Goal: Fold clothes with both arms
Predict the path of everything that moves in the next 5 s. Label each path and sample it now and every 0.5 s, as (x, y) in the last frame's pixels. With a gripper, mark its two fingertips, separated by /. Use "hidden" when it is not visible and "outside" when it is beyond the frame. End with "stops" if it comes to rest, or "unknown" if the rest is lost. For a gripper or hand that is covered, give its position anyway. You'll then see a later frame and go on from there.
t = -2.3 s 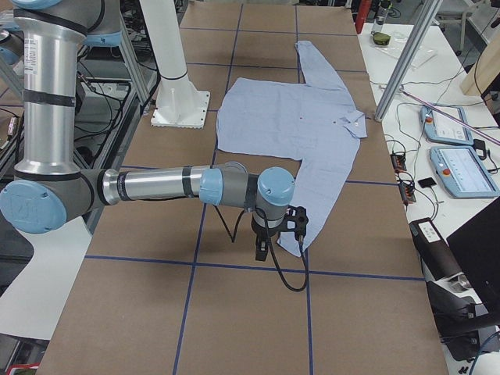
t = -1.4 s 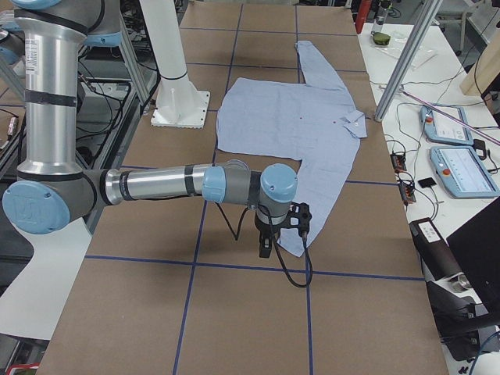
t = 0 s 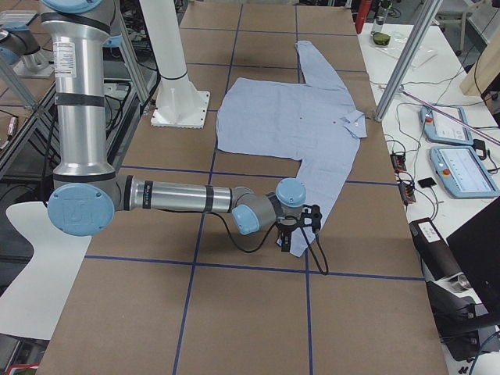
robot's right gripper: (285, 224)/(285, 247) (281, 224)/(281, 246) (284, 229)/(284, 249) (286, 229)/(286, 246) (283, 233)/(282, 249) (283, 236)/(283, 249) (283, 236)/(283, 249) (283, 237)/(282, 249) stops

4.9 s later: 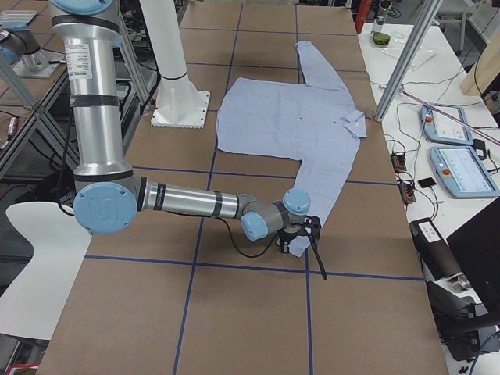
light blue long-sleeved shirt: (297, 131) (297, 131) (297, 131) (297, 129) (296, 125) (294, 119) (294, 118) stops
robot's right gripper: (283, 240)/(282, 249) (282, 244)/(282, 245) (284, 241)/(284, 241) (289, 211)/(289, 211) (302, 162)/(302, 162) (313, 109)/(313, 109) (326, 82)/(326, 82) (326, 74)/(326, 74) (319, 83)/(319, 83) (316, 78)/(317, 79) (311, 71)/(317, 80)

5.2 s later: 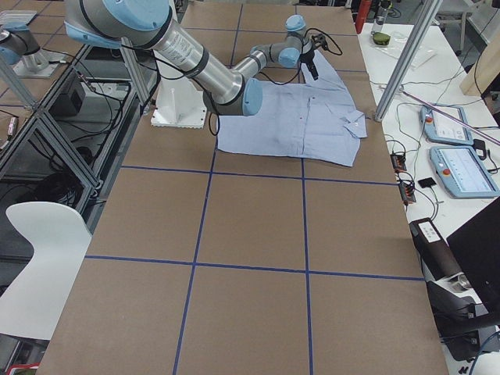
robot's left gripper: outside outside/(294, 4) (295, 9)/(298, 14) (296, 18)/(300, 23) (299, 22)/(303, 28) (299, 31)/(303, 37) (298, 36)/(302, 42) (300, 40)/(301, 43) (300, 42)/(301, 43) (301, 43)/(301, 43) (307, 43)/(307, 43)
robot's right gripper: (310, 68)/(316, 79) (310, 69)/(315, 81) (309, 79)/(312, 93) (303, 95)/(309, 110) (297, 109)/(304, 125) (296, 110)/(303, 127) (297, 110)/(304, 126) (297, 109)/(304, 125) (297, 109)/(304, 125) (297, 110)/(304, 126) (296, 115)/(302, 132)

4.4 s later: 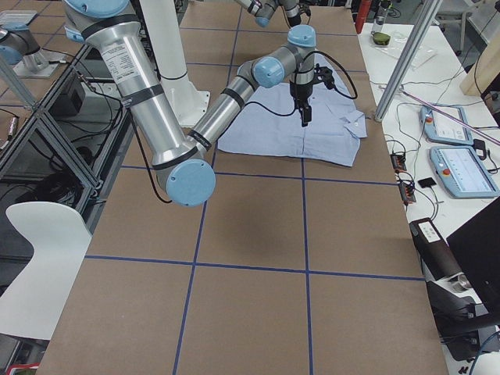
robot's left gripper: (300, 42)/(301, 42) (305, 43)/(305, 43) (315, 44)/(315, 44) (317, 57)/(317, 57) (325, 68)/(325, 68) (327, 70)/(327, 70) (319, 85)/(319, 85) (312, 106)/(312, 106) (305, 116)/(306, 116) (297, 117)/(304, 119) (295, 105)/(302, 108)
robot's right gripper: (297, 110)/(304, 126) (296, 114)/(303, 130) (292, 126)/(298, 142) (288, 140)/(292, 157) (283, 151)/(288, 168) (283, 153)/(288, 170) (283, 154)/(288, 171) (283, 155)/(288, 172) (284, 156)/(288, 173) (285, 153)/(290, 171) (287, 147)/(290, 164)

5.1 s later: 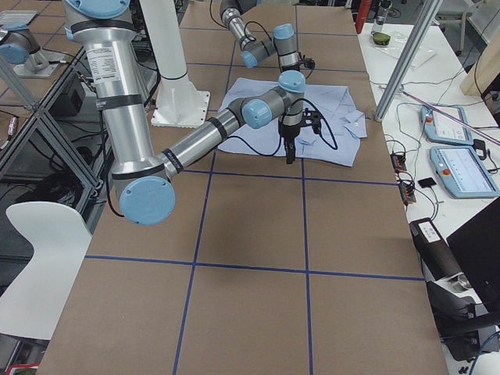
robot's left gripper: (294, 102)/(301, 106) (288, 72)/(291, 77) (282, 57)/(283, 63) stops
robot's right gripper: (286, 146)/(289, 163) (273, 135)/(273, 153) (255, 129)/(253, 146) (237, 132)/(233, 148) (227, 139)/(223, 153) (225, 142)/(221, 155) (223, 144)/(220, 155) (222, 145)/(219, 155) (222, 147)/(220, 155) (221, 148)/(220, 153) (221, 148)/(221, 148)

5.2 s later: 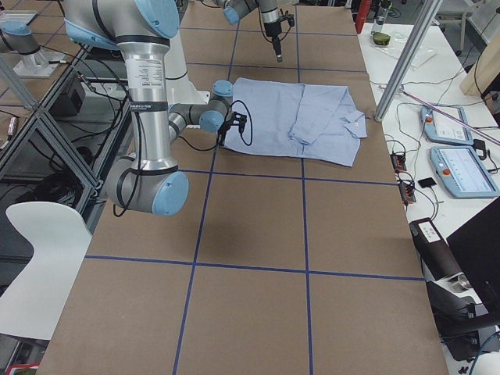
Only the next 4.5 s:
robot's left gripper: (279, 56)/(280, 62) (271, 59)/(273, 66) (256, 67)/(257, 75) (250, 70)/(251, 78) (248, 72)/(249, 80) (246, 75)/(246, 82) stops
robot's right gripper: (222, 146)/(221, 146) (225, 141)/(225, 141) (227, 137)/(227, 137) stops

